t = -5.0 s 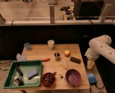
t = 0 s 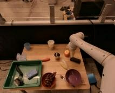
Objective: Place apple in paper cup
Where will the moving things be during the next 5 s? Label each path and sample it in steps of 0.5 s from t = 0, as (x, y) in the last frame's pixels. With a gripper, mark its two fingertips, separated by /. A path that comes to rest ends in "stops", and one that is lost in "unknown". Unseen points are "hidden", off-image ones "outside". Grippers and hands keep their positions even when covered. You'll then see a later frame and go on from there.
red-yellow apple: (67, 53) (67, 53) (67, 53) (67, 52) (67, 52) (66, 52) (66, 51) (66, 51) (66, 51) stops
robot's right gripper: (71, 56)/(66, 47) (70, 56)/(66, 47) (70, 56)/(65, 47) (69, 56)/(65, 48) (69, 56)/(64, 48) (68, 56)/(64, 48) (68, 57)/(64, 48) (67, 56)/(64, 50) (65, 53)/(65, 52) (65, 52)/(65, 51) (64, 50)/(64, 49)

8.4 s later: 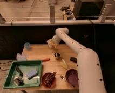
red-yellow apple: (54, 44) (53, 43) (53, 42) (53, 41) (53, 40) (52, 39) (51, 39) (51, 39) (51, 39) (51, 40) (51, 41)
robot's right gripper: (54, 46)/(51, 42) (53, 45)/(50, 41) (52, 42)/(52, 41) (52, 41)/(52, 40) (51, 39)/(51, 39) (50, 38)/(50, 38) (50, 38)/(49, 38) (50, 39)/(48, 37) (52, 42)/(47, 34) stops

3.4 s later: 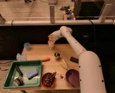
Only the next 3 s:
red-yellow apple: (51, 39) (51, 39) (51, 40) (51, 41) (51, 42) stops
robot's right gripper: (50, 39)/(49, 37) (51, 41)/(47, 35) (52, 42)/(46, 34) stops

